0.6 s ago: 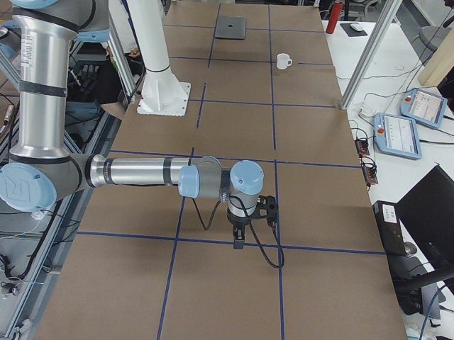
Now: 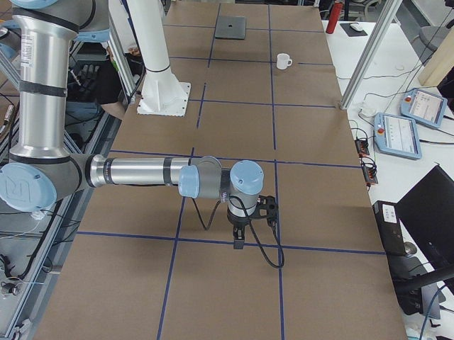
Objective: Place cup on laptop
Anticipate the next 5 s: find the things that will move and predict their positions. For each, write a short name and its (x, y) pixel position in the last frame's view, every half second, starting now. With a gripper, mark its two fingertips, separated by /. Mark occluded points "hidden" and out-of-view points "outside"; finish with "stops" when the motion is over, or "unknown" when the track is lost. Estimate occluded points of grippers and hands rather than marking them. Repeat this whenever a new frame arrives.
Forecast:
white cup: (284, 61) (284, 61) (284, 61) (284, 61) (284, 61) (283, 61) (282, 61) (280, 62) (285, 52) (272, 37) (255, 22)
right gripper: outside outside outside (285, 25)/(285, 23) (289, 43)/(289, 41) (292, 59)/(292, 57) (290, 61)/(290, 60) (287, 64)/(287, 63) (292, 54)/(292, 53) (279, 40)/(279, 39) (262, 26)/(262, 25)

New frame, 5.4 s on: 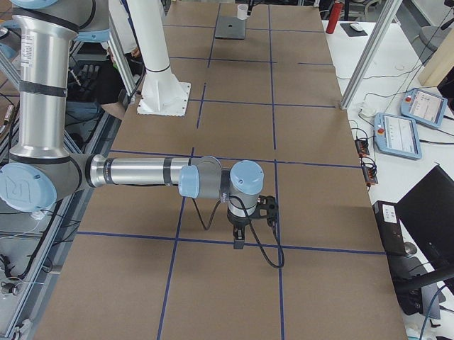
white cup: (243, 11) (239, 14) (236, 16) (233, 18) stops
right gripper: (249, 15)/(249, 14) (245, 17)/(245, 16) (241, 19)/(241, 18) (238, 21)/(238, 19) (238, 22)/(238, 20) (237, 23)/(237, 21) outside outside outside outside outside

